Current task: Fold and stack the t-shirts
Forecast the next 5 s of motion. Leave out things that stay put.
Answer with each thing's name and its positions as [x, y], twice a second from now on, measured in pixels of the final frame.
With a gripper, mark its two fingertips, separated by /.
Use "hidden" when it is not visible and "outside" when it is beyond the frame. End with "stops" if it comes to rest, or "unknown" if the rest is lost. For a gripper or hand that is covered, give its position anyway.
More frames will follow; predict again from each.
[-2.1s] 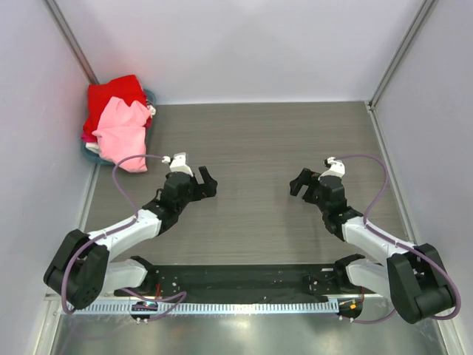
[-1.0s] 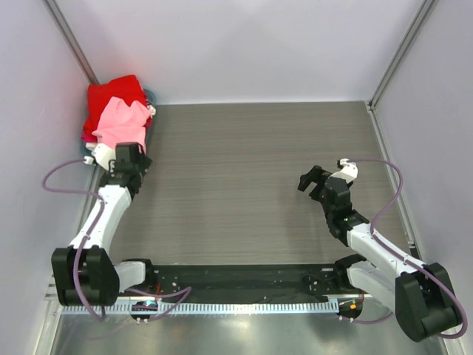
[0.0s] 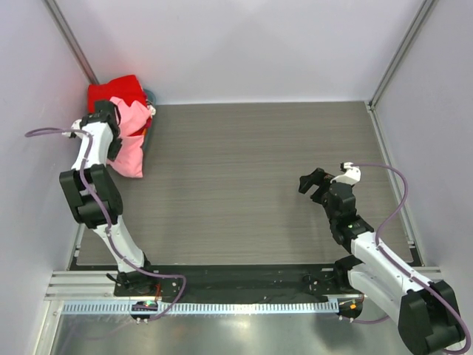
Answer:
pink t-shirt: [124, 137] [134, 149] [210, 164] [234, 154] [226, 182] [226, 182] [226, 183] [242, 186] [274, 193] [279, 195] [279, 196]
robot's left gripper: [112, 159]/[112, 159] [120, 136]/[120, 136] [234, 140]/[234, 140] [190, 184]/[205, 166] [179, 186]/[204, 176] [184, 191]/[210, 185] [181, 191]/[207, 186] [200, 188]/[225, 186] [231, 211]/[251, 215] [238, 207]/[255, 211] [235, 203]/[235, 203]
robot's right gripper: [302, 178]/[323, 185] [302, 178]/[323, 186] [306, 177]/[327, 186] [306, 179]/[327, 187] [289, 188]/[302, 191] [262, 159]/[271, 162] [257, 159]/[257, 159] [277, 144]/[277, 144] [301, 172]/[301, 172] [312, 175]/[312, 175] [320, 178]/[320, 178]

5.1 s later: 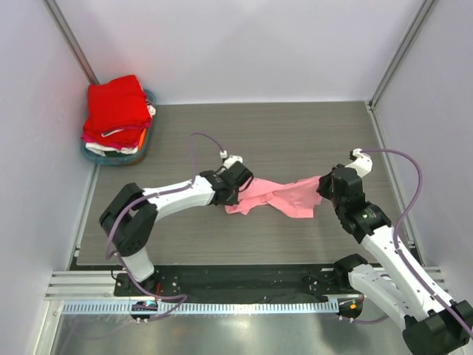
pink t-shirt: [279, 197] [269, 193] [259, 189] [260, 191] [260, 191] [261, 190] [264, 187] stops
robot's left gripper: [229, 199]/[229, 199] [187, 127]/[187, 127] [188, 184]/[188, 184] [187, 206]/[204, 204] [194, 215]/[203, 211] [203, 201]/[203, 201] [179, 176]/[179, 176] [171, 166]/[183, 150] [173, 194]/[183, 180] [175, 194]/[184, 181] [175, 197]/[183, 186]
robot's right gripper: [322, 178]/[322, 178] [330, 137]/[330, 137] [329, 169]/[329, 169] [329, 169]/[329, 169] [328, 174]/[328, 174] [333, 178]/[333, 178] [336, 163]/[336, 163] [324, 142]/[341, 156] [329, 179]/[337, 186] [327, 180]/[333, 185] [333, 182]/[333, 182]

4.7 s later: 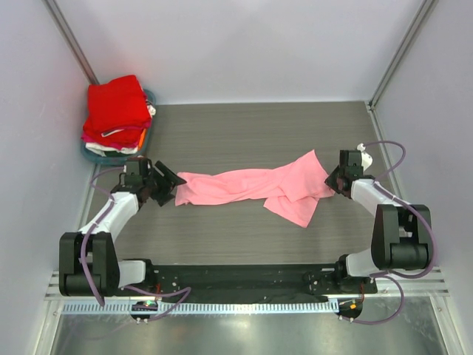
pink t-shirt: [268, 186] [268, 186] [268, 186] [266, 186] [269, 184] [266, 151] [273, 181] [269, 210] [253, 118] [237, 99] [247, 151]
robot's left gripper: [175, 195]/[184, 181] [175, 200]/[183, 189] [174, 205]/[181, 196] [176, 198]/[176, 198] [166, 179]/[166, 179] [139, 105]/[139, 105] [82, 113]/[82, 113] [120, 114]/[120, 114] [142, 78]/[142, 78] [155, 102]/[155, 102] [171, 176]/[171, 176]
robot's right gripper: [329, 182]/[331, 184] [333, 179]/[333, 179] [334, 178]/[334, 178] [334, 176]/[334, 176] [342, 150]/[342, 150] [373, 75]/[373, 75] outside [433, 91]/[433, 91] [362, 54]/[362, 54] [351, 85]/[351, 85] [337, 166]/[337, 166]

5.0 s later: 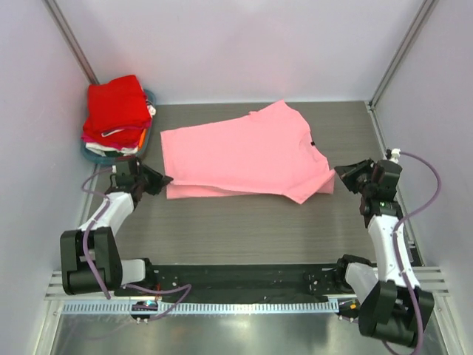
pink t-shirt: [248, 156] [246, 168] [245, 166] [242, 163] [241, 162] stops
robot's left gripper: [171, 179]/[171, 179] [172, 200]/[172, 200] [168, 201]/[168, 201] [169, 201]/[169, 201] [169, 200]/[169, 200] [164, 198]/[164, 198] [166, 200]/[166, 200] [165, 195]/[165, 195] [167, 191]/[167, 191] [167, 190]/[167, 190] [161, 184]/[165, 171]
robot's right gripper: [337, 168]/[337, 168] [335, 187]/[335, 187] [325, 164]/[325, 164] [322, 144]/[322, 144] [315, 134]/[315, 134] [315, 128]/[315, 128] [310, 128]/[310, 128] [311, 128]/[311, 128] [311, 127]/[311, 127] [314, 128]/[314, 128] [307, 118]/[318, 126]

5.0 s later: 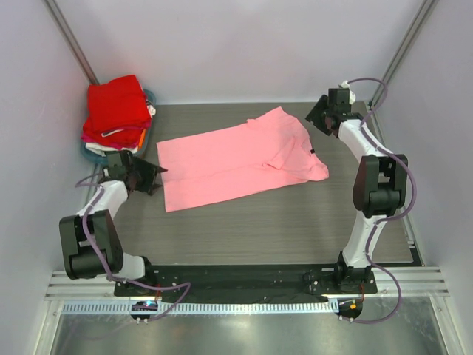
pink t-shirt: [239, 160] [239, 160] [239, 160] [242, 160] [243, 161] [244, 162] [248, 161] [249, 160] [248, 167] [249, 178] [249, 186]
robot's left gripper: [161, 184]/[165, 170] [160, 198]/[164, 183] [164, 209]/[166, 196] [166, 215]/[168, 204] [168, 215]/[169, 205] [174, 208]/[174, 208] [170, 203]/[170, 203] [154, 160]/[154, 160] [165, 210]/[165, 210] [157, 224]/[163, 205] [151, 185]/[163, 167]
robot's right gripper: [307, 118]/[318, 126] [315, 160]/[323, 167] [314, 174]/[321, 181] [326, 178]/[326, 178] [328, 179]/[328, 179] [329, 178]/[329, 178] [335, 180]/[335, 180] [341, 134]/[341, 134] [339, 197]/[342, 203] [338, 189]/[345, 199] [316, 139]/[327, 146]

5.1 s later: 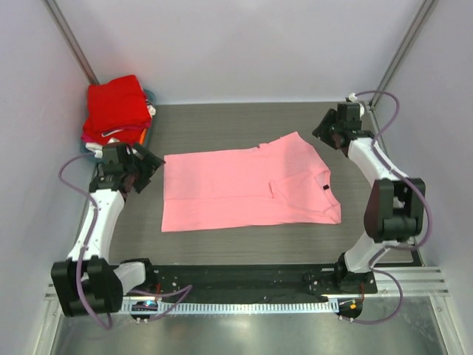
robot's left gripper: [151, 179]/[163, 162] [154, 162]/[166, 147] [157, 158]/[168, 145] [162, 156]/[173, 146] [163, 156]/[171, 149] [166, 155]/[167, 154] [164, 156]/[168, 153] [161, 158]/[169, 152] [165, 152]/[165, 152] stops
robot's right gripper: [314, 133]/[325, 139] [299, 120]/[309, 124] [290, 130]/[297, 133] [294, 132]/[295, 132] [295, 132]/[295, 132] [294, 132]/[294, 132] [298, 124]/[298, 124] stops

